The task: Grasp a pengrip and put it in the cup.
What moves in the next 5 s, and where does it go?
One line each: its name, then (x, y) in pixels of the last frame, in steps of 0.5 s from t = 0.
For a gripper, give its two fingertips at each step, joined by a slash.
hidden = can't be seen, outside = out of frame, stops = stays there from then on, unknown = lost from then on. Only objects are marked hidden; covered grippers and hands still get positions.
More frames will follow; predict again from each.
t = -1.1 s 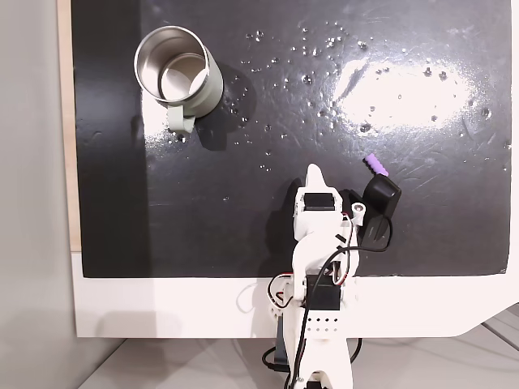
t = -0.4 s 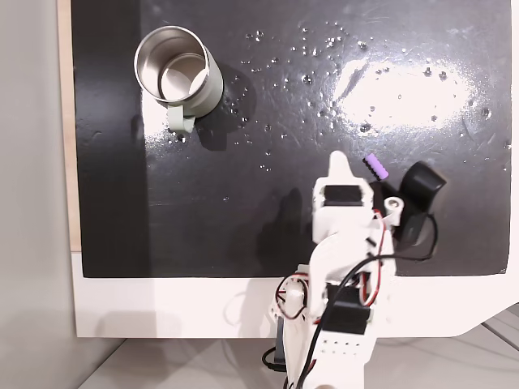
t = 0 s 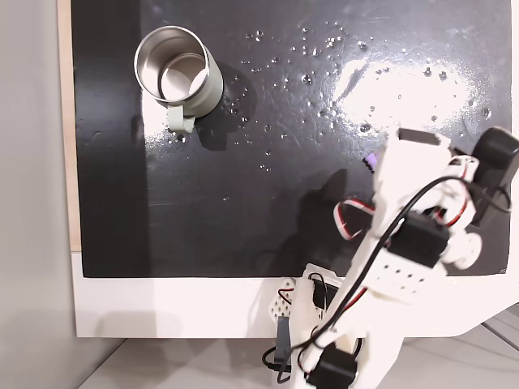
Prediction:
gripper: (401, 135)/(401, 134) (396, 170)/(408, 146) (366, 192)/(376, 163) (372, 184)/(381, 157) (367, 185)/(373, 162) (371, 187)/(371, 186) (360, 135)/(361, 134) (251, 144)/(251, 143) (180, 149)/(180, 148) (143, 111)/(143, 110) (155, 66)/(155, 66)

